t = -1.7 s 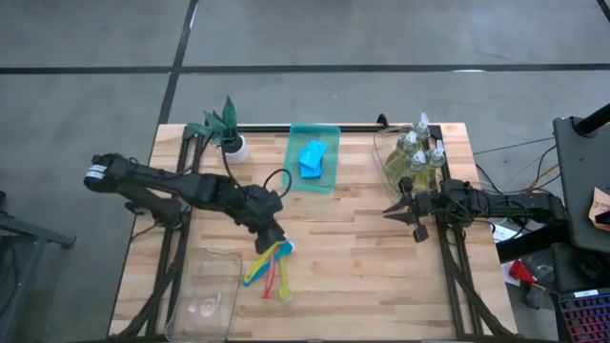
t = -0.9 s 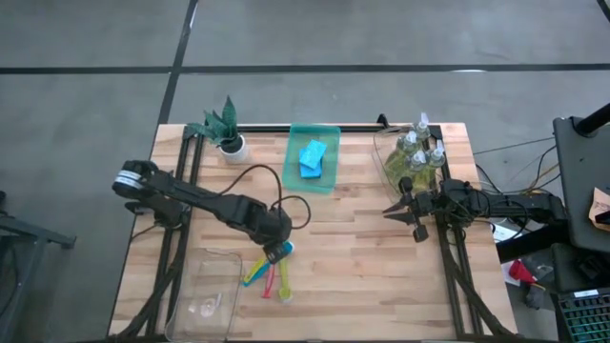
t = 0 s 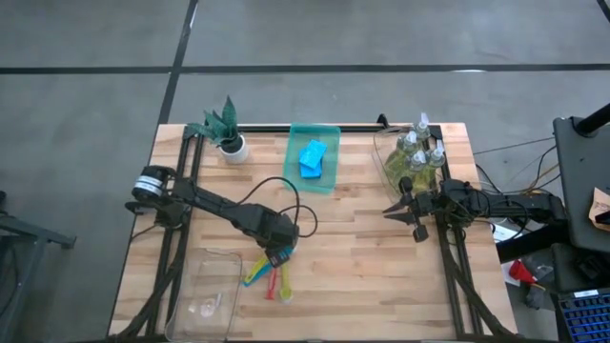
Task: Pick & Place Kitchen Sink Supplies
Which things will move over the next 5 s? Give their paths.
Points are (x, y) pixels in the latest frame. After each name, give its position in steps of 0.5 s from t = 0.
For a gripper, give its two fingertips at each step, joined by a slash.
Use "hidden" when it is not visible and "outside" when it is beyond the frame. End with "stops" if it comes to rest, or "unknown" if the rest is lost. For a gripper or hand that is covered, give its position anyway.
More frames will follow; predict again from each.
yellow dish brush with white bristles: (269, 254) (272, 254) (276, 254) (279, 252) (282, 249) (285, 247) (275, 251) (244, 265) (213, 279) (210, 286) (210, 288)
red dish brush: (274, 260) (278, 262) (283, 263) stops
robot's left gripper: (273, 241)/(277, 250) (280, 242)/(283, 250) (287, 243)/(290, 254) (288, 245)/(289, 249) (288, 247)/(288, 247) (288, 245)/(288, 245) (292, 233)/(292, 233) (258, 231)/(258, 231) (221, 269)/(221, 269) (216, 285)/(216, 285) (216, 282)/(216, 282)

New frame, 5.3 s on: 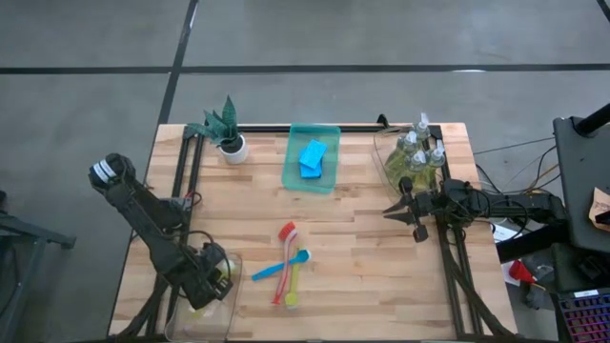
red dish brush: (285, 262) (285, 262) (285, 262) (285, 262) (285, 262) (282, 261) (280, 252) (285, 249) (265, 252) (224, 266) (203, 280)
robot's left gripper: (216, 281)/(218, 283) (222, 278)/(227, 283) (268, 253)/(272, 261) (286, 243)/(295, 252) (285, 247)/(295, 255) (283, 247)/(291, 255) (288, 244)/(290, 246) (300, 241)/(301, 243) (284, 246)/(285, 248) (231, 257)/(234, 259) (209, 267)/(213, 269)

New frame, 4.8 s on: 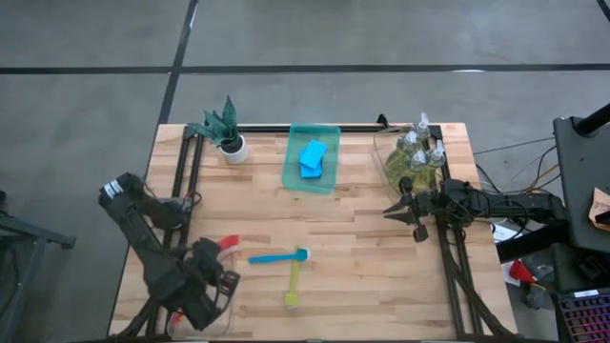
robot's left gripper: (217, 266)/(219, 267) (207, 272)/(209, 273) (213, 277)/(216, 278) (216, 272)/(223, 275) (232, 260)/(239, 264) (260, 252)/(264, 260) (278, 251)/(282, 260) (294, 236)/(298, 245) (287, 240)/(290, 249) (286, 254)/(287, 263) (290, 253)/(290, 262)

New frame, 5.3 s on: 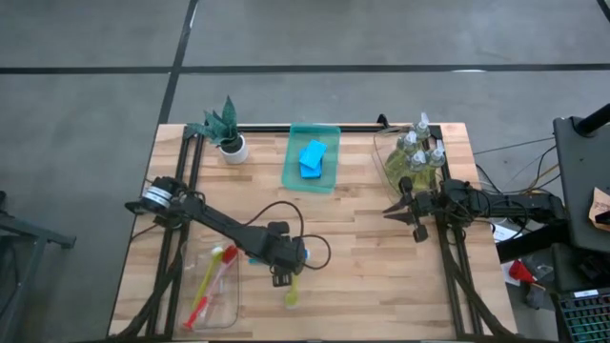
blue dish brush: (281, 257) (281, 257) (281, 257) (281, 257) (280, 260) (280, 261) (280, 261) (280, 260) (280, 258) (278, 255) (258, 256)
robot's left gripper: (291, 251)/(292, 265) (290, 250)/(290, 263) (289, 253)/(290, 263) (290, 257)/(290, 260) (294, 257)/(294, 257) (294, 252)/(294, 252) (291, 257)/(291, 264) (291, 256)/(292, 267) (291, 258)/(291, 260) (292, 257)/(292, 259) (279, 249)/(279, 252)

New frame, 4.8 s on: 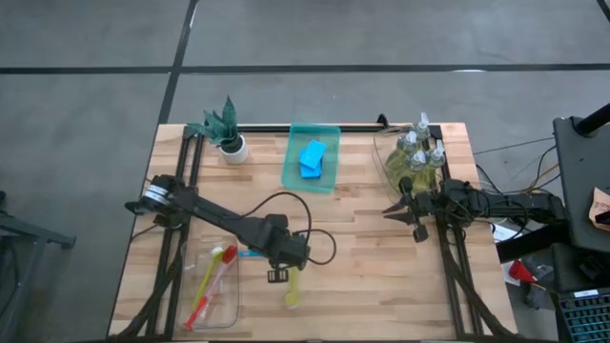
blue dish brush: (272, 252) (238, 262) (220, 271) (212, 277) stops
yellow-green dish brush: (294, 279) (294, 279) (294, 279) (294, 279) (294, 279) (294, 279) (294, 279) (294, 279) (294, 279) (294, 277) (291, 265)
robot's left gripper: (285, 252)/(285, 254) (253, 253)/(254, 256) (216, 264)/(218, 266) (216, 270)/(219, 272) (216, 269)/(222, 272) (224, 258)/(232, 265) (268, 262)/(270, 276) (291, 263)/(290, 275) (292, 275)/(297, 280) (295, 272)/(299, 277) (290, 260)/(294, 266)

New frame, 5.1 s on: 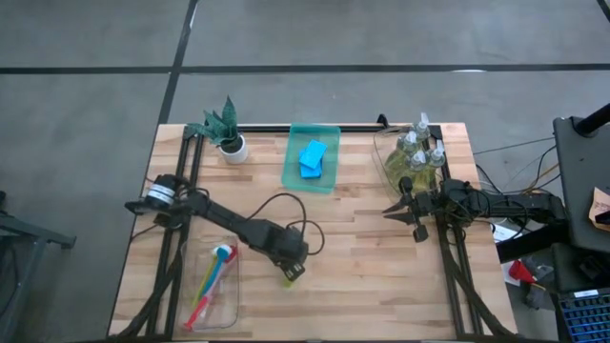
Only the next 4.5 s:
yellow-green dish brush: (291, 262) (293, 258) (292, 257) (286, 254) (284, 251) (285, 253) (271, 261) (246, 270) (221, 278) (213, 278)
robot's left gripper: (288, 257)/(293, 262) (292, 249)/(296, 256) (290, 246)/(298, 256) (287, 247)/(293, 256) (289, 250)/(290, 252) (295, 253)/(296, 256) (276, 268)/(278, 271) (224, 260)/(226, 262) (218, 268)/(221, 270) (224, 259)/(230, 265)

